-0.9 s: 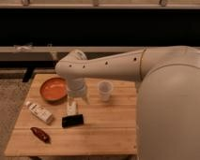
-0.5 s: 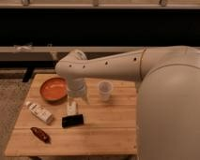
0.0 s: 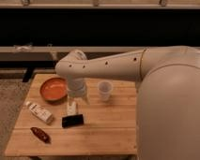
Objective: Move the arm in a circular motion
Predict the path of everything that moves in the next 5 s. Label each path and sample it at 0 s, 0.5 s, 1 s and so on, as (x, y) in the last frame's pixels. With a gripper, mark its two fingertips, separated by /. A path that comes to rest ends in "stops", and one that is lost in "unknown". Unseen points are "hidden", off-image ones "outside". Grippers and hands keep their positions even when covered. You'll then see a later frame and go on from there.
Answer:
robot's right gripper: (70, 106)/(89, 104) (70, 106)/(89, 104) (70, 106)/(89, 104) (86, 103)/(106, 104) (107, 94)/(126, 97) (105, 85)/(123, 87) (88, 77)/(105, 77) (65, 76)/(82, 73) (42, 85)/(60, 77) (25, 102)/(46, 89) (39, 119)/(62, 107)

